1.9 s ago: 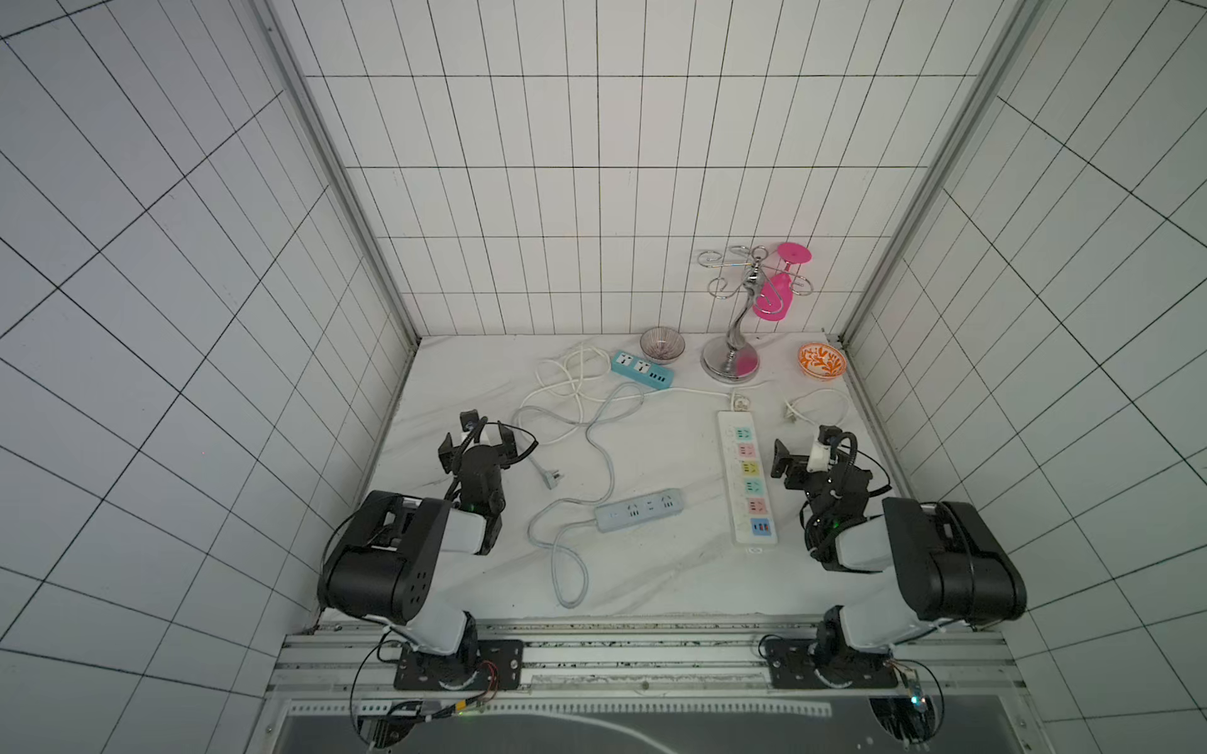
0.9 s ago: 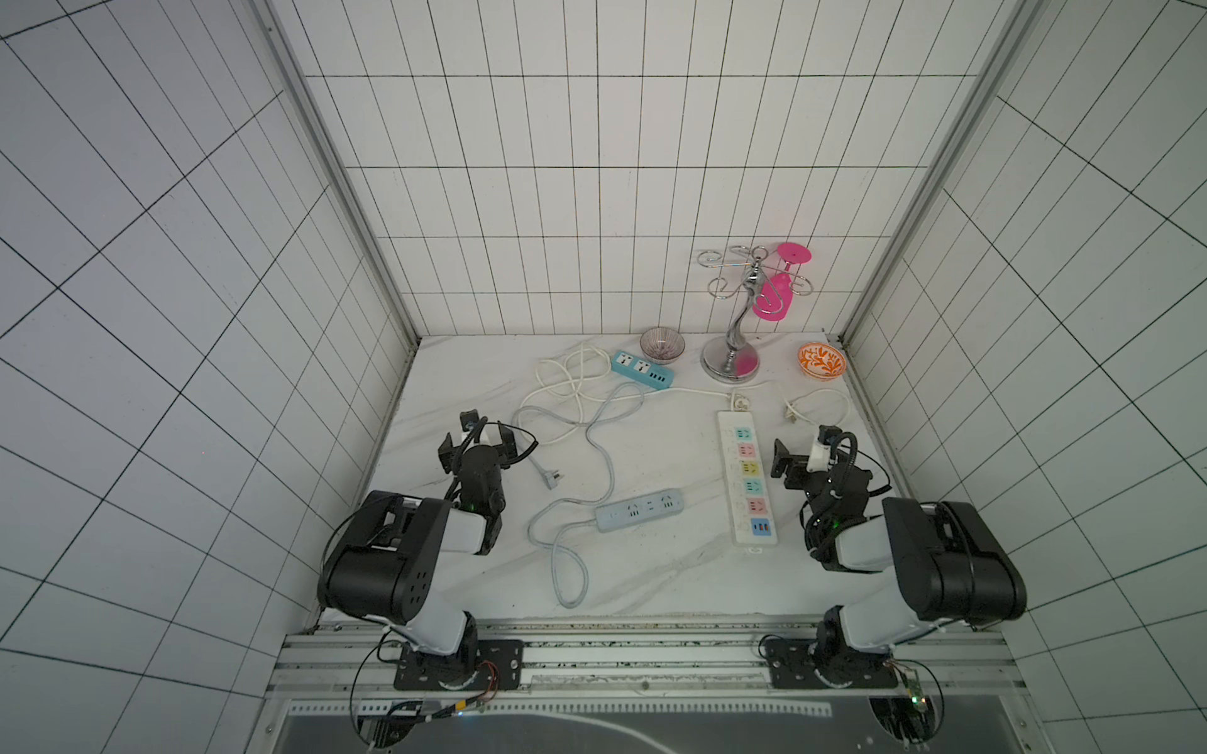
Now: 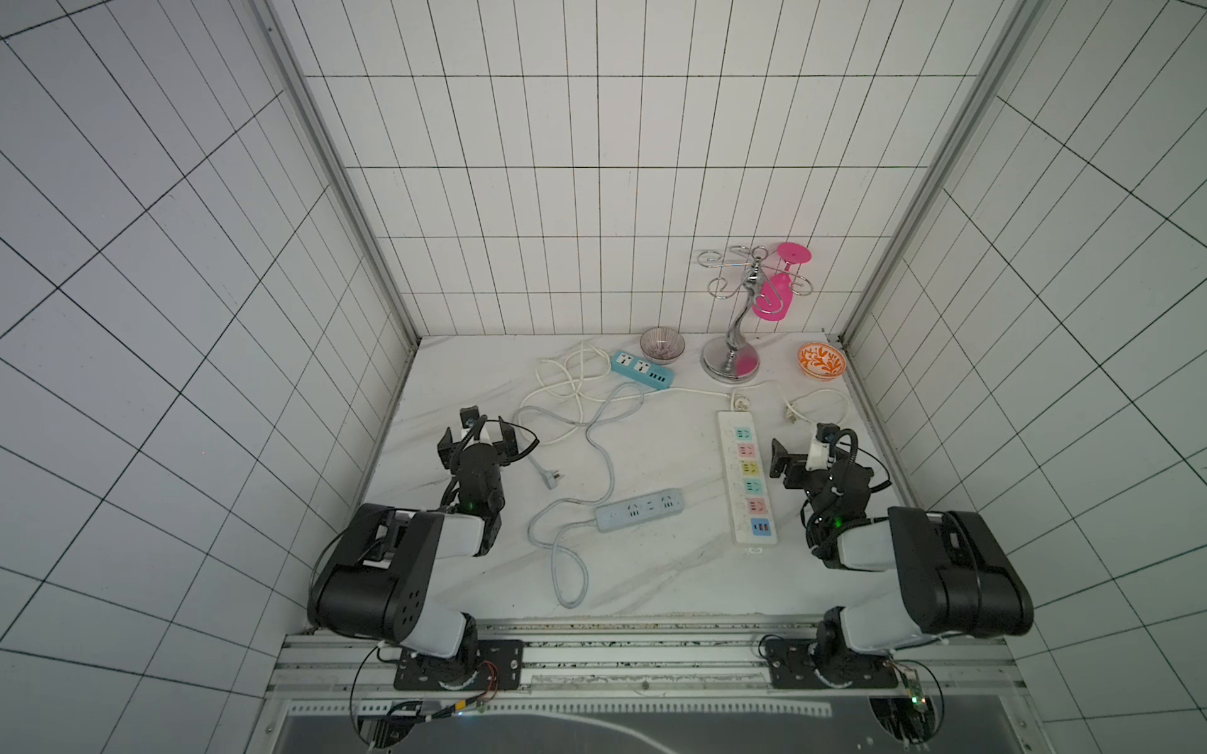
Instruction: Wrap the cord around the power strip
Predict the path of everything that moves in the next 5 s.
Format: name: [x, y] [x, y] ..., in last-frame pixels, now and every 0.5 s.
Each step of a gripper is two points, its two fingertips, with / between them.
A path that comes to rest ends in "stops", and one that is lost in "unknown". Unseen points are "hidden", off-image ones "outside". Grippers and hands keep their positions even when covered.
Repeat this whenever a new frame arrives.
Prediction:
robot's left gripper: [452, 431]/[498, 420] [452, 406]/[503, 401] [453, 401]/[506, 398] [458, 399]/[512, 398] [461, 401]/[514, 400] stops
robot's right gripper: [773, 441]/[817, 441] [749, 410]/[787, 398] [656, 485]/[674, 456] [662, 502]/[677, 462] [664, 514]/[675, 471] [662, 532]/[669, 488] [655, 526]/[661, 487] [660, 526]/[665, 500] [656, 540]/[663, 517] stops

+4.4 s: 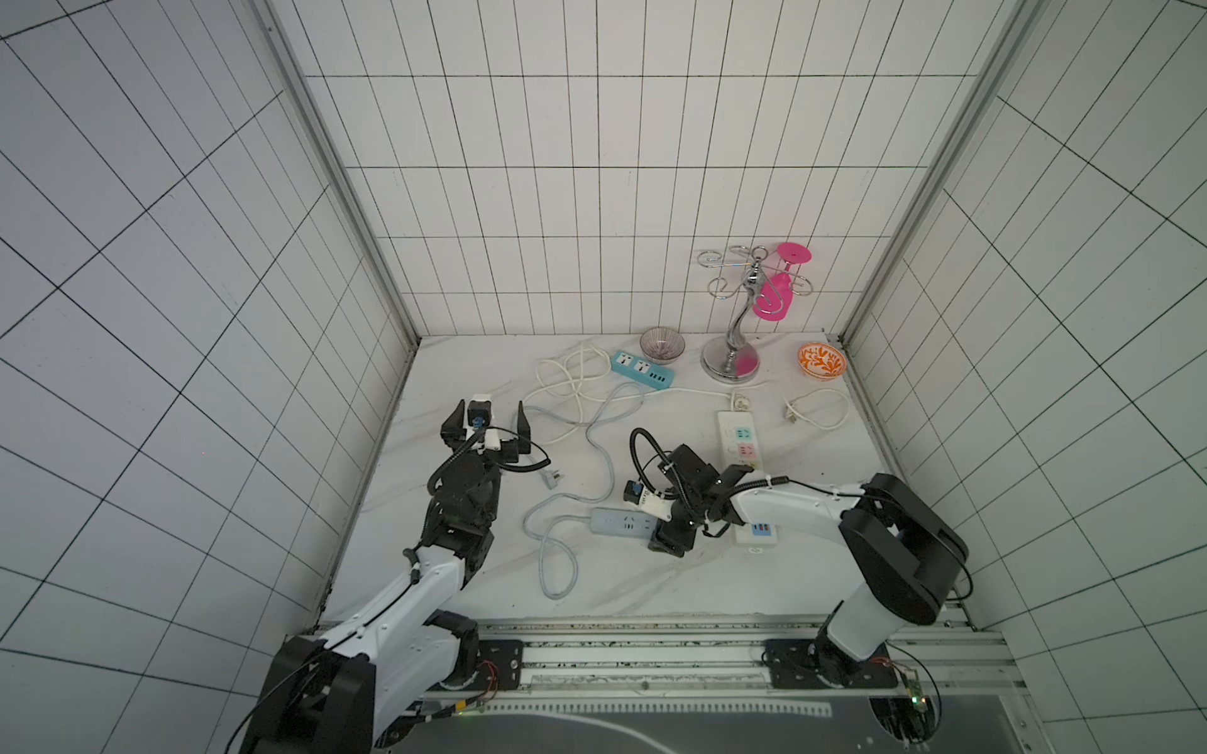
light blue power strip: [632, 526] [634, 525] [636, 525] [641, 514] [662, 462] [676, 419] [688, 420] [692, 422] [697, 414] [658, 371] [656, 338]
light blue power cord: [570, 475] [570, 472] [570, 470] [571, 463] [576, 443] [577, 424] [578, 419] [581, 418] [584, 413] [582, 404] [592, 394]
robot's left gripper: [466, 403]/[519, 405] [467, 403]/[519, 405] [466, 404]/[519, 405] [469, 391]/[524, 396] [495, 395]/[548, 419] [546, 438]/[580, 485] [546, 445]/[572, 486] [556, 439]/[572, 467] [570, 451]/[571, 453] [568, 451]/[569, 453] [579, 448]/[580, 450]
robot's right gripper: [650, 550]/[659, 520] [653, 545]/[661, 516] [654, 542]/[659, 523] [660, 540]/[665, 520] [688, 481]/[700, 463] [695, 456]/[706, 438] [705, 461]/[715, 442] [714, 467]/[722, 447] [718, 461]/[728, 440] [673, 405]/[687, 389] [657, 374]/[662, 353]

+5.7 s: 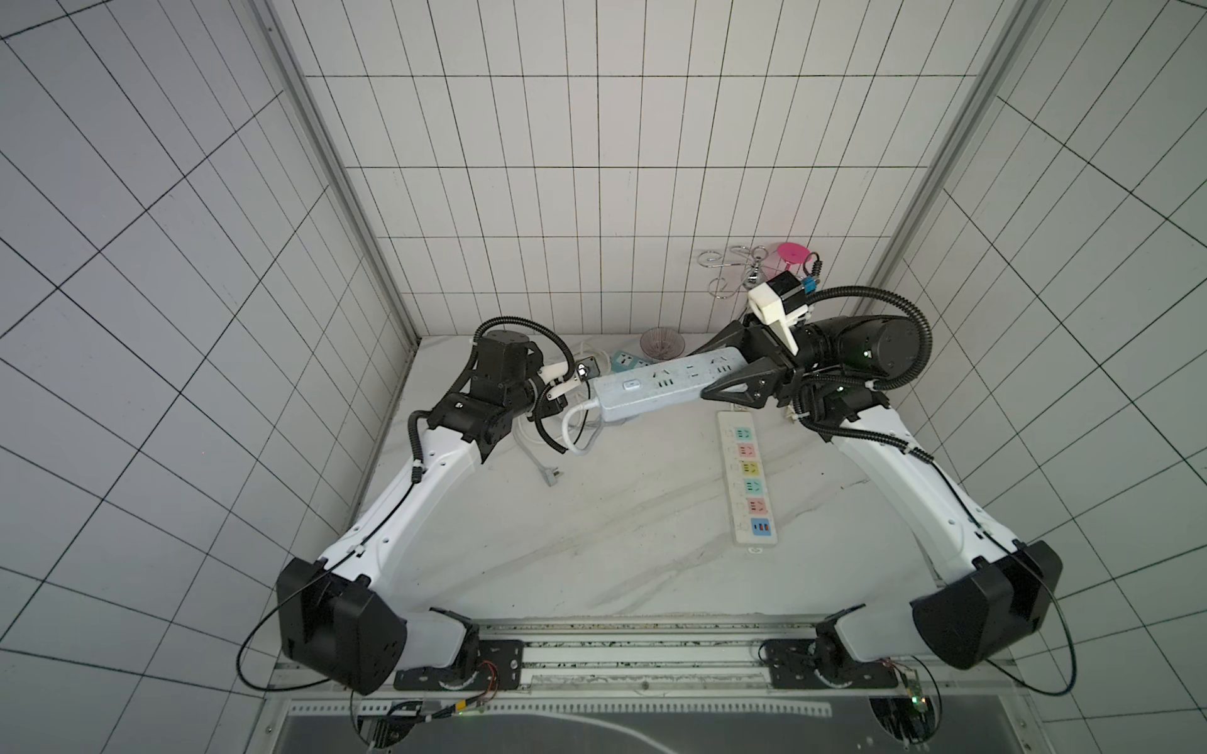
light blue power strip: [670, 383] [638, 396] [613, 400] [601, 410] [596, 412] [596, 394] [626, 367] [643, 339] [659, 320] [664, 312] [681, 271]
light blue power cord: [566, 426] [560, 428] [560, 426] [559, 417] [557, 415] [561, 409] [570, 397] [596, 376] [617, 359] [636, 376] [636, 363]
robot's left gripper: [563, 373]/[564, 375] [549, 349]/[550, 350] [533, 337]/[534, 338] [535, 337]/[535, 338] [519, 308]/[520, 310] [515, 311]/[516, 313] [530, 332]/[531, 334] [590, 368]/[590, 370] [623, 374]/[624, 376] [647, 400]/[658, 415] [619, 421]/[640, 447]
robot's right gripper: [702, 391]/[685, 366] [656, 402]/[640, 388] [638, 397]/[627, 391] [621, 406]/[613, 406] [609, 418]/[603, 422] [615, 397]/[610, 403] [648, 364]/[643, 371] [661, 338]/[656, 344] [686, 321]/[677, 311] [687, 315]/[677, 304] [714, 268]/[700, 252]

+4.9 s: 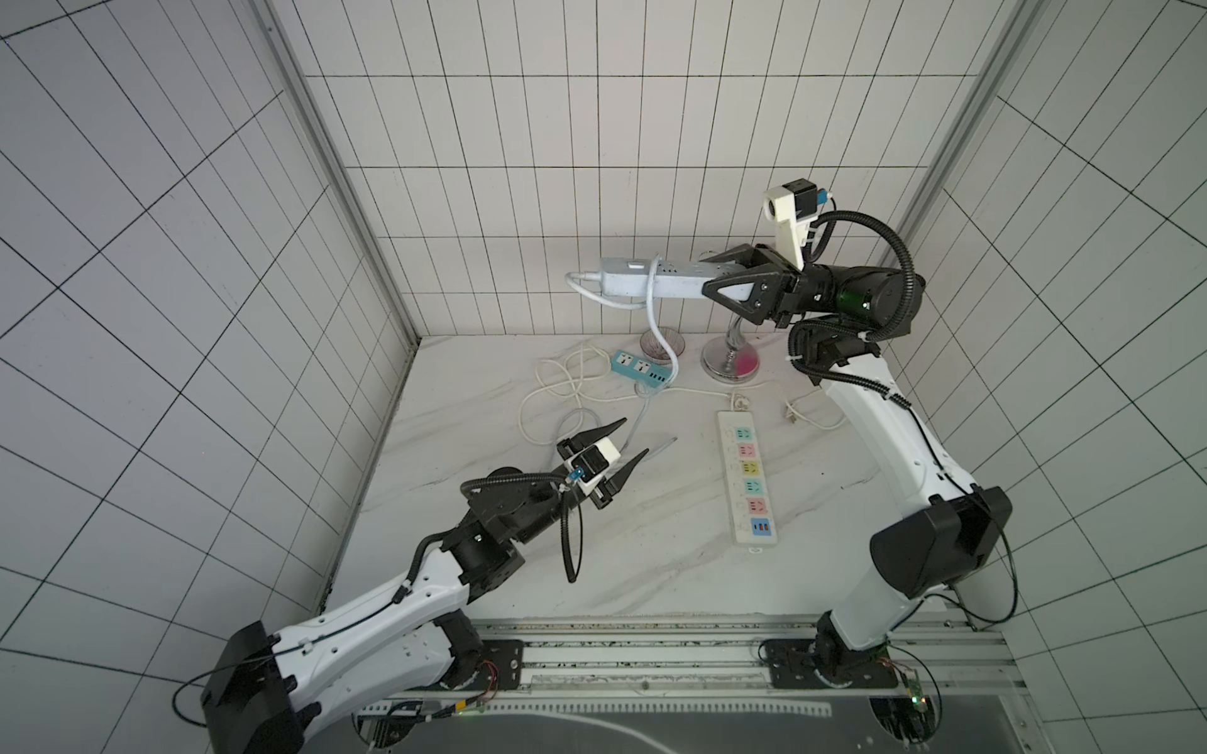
light blue power strip: [677, 279] [696, 241] [713, 251] [702, 337] [637, 434] [595, 423] [585, 411] [616, 361] [646, 331] [666, 294] [683, 248]
light blue power cord: [632, 368] [651, 347] [658, 347] [632, 396] [583, 430] [565, 397] [554, 402] [581, 380] [602, 365] [627, 348] [658, 328]
robot's left gripper: [626, 422]/[646, 448] [613, 409]/[633, 430] [636, 425]/[645, 439] [616, 389]/[617, 390] [580, 320]/[581, 322] [542, 286]/[543, 287] [537, 298]/[538, 299] [576, 351]/[577, 353] [553, 373]/[554, 374] [613, 392]/[613, 394] [640, 398]/[641, 400]
robot's right gripper: [704, 285]/[692, 270] [731, 250]/[713, 232] [756, 261]/[735, 237] [747, 342]/[719, 309] [676, 429]/[649, 405] [618, 414]/[603, 405] [605, 405]/[598, 403] [636, 347]/[629, 347] [674, 318]/[667, 315] [675, 306]/[668, 302] [712, 246]/[698, 236]

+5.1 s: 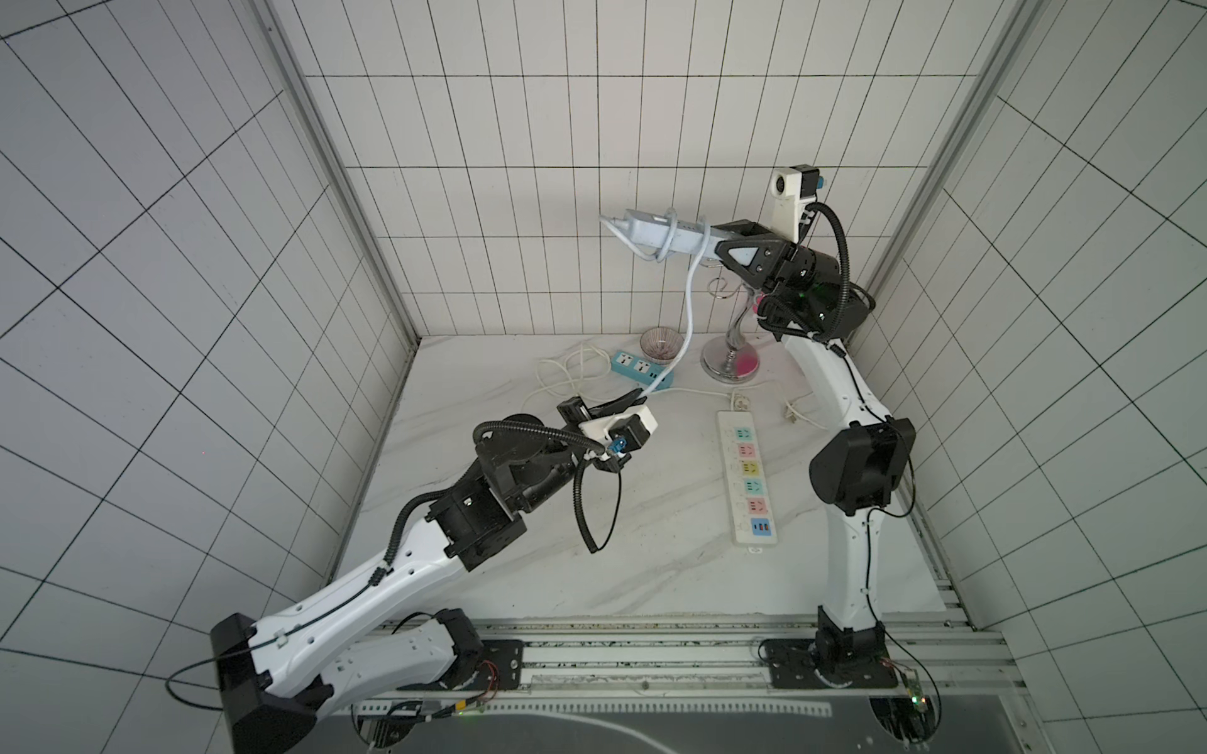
light blue power strip: [686, 239] [738, 239] [758, 236] [755, 231] [743, 246] [707, 294] [614, 356] [556, 375] [553, 379] [561, 381] [569, 381]
light blue power cord: [664, 324] [706, 335] [717, 345] [709, 353] [696, 361] [646, 379] [581, 377] [539, 368] [536, 368] [542, 371] [548, 373]
robot's left gripper: [642, 396]/[643, 397] [659, 433]/[664, 443] [642, 439]/[657, 466] [614, 442]/[631, 470] [617, 450]/[618, 451] [595, 387]/[596, 389] [537, 304]/[539, 305] [463, 280]/[465, 281] [443, 276]/[445, 277] [475, 278]/[477, 279] [491, 289]/[492, 291]
robot's right gripper: [720, 242]/[704, 231] [786, 241]/[762, 219] [805, 244]/[779, 220] [803, 236]/[777, 216] [802, 243]/[776, 222] [778, 282]/[746, 260] [648, 353]/[620, 340] [574, 360]/[561, 359] [555, 376]/[547, 378] [548, 393]/[545, 397] [591, 377]/[594, 380]

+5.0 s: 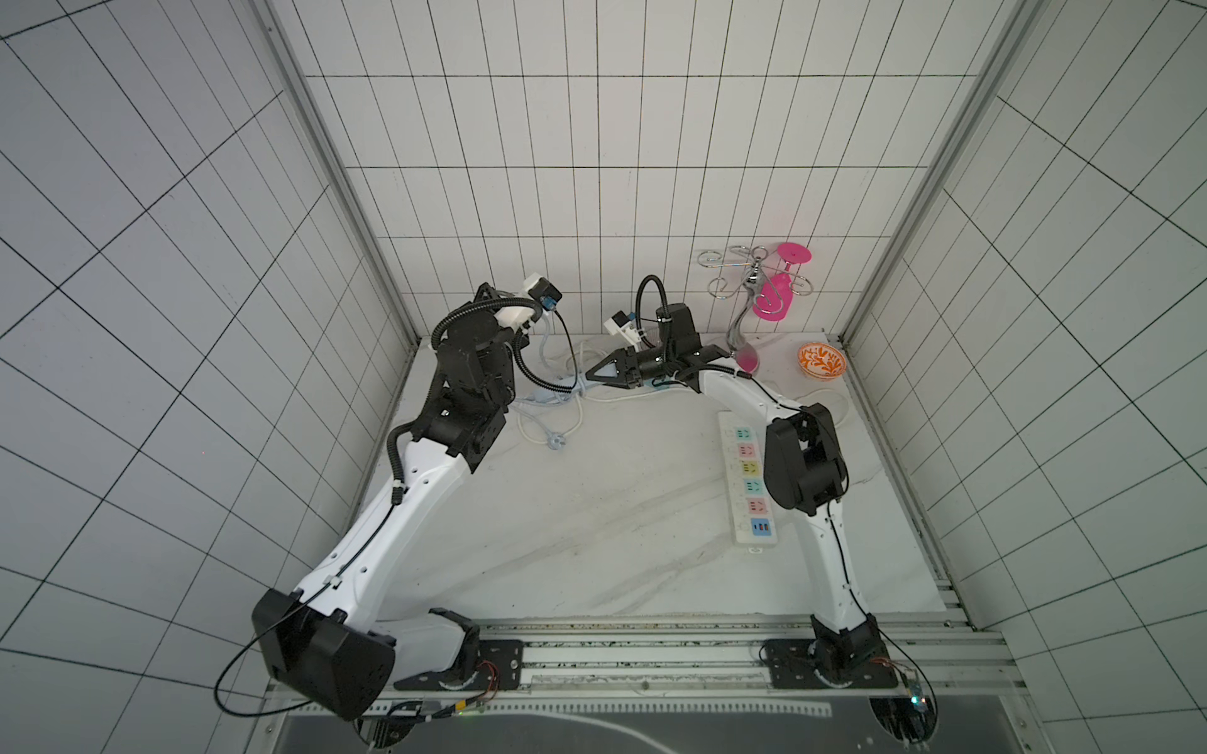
light blue power strip: [568, 383] [591, 352] [641, 313] [697, 267] [735, 231] [749, 227] [670, 386] [622, 431] [609, 432] [626, 394] [647, 332]
light blue power cord: [547, 373] [564, 368] [605, 342] [649, 330] [683, 319] [689, 302] [613, 389] [588, 406] [590, 411] [602, 394] [622, 345]
robot's left gripper: [487, 289]/[489, 290] [540, 292]/[541, 293] [555, 330]/[557, 332] [578, 383]/[580, 385] [611, 398]/[613, 400] [614, 359]/[616, 360] [594, 323]/[596, 325] [573, 318]/[575, 320] [578, 335]/[579, 337] [569, 334]/[570, 336] [603, 334]/[604, 335]
robot's right gripper: [588, 376]/[591, 379] [607, 366]/[617, 366] [654, 301]/[666, 303] [729, 271]/[735, 275] [755, 252]/[744, 254] [790, 226]/[765, 213] [707, 398]/[682, 371] [643, 432]/[638, 417] [631, 436]/[637, 423] [643, 410]/[656, 398] [663, 347]/[679, 341]

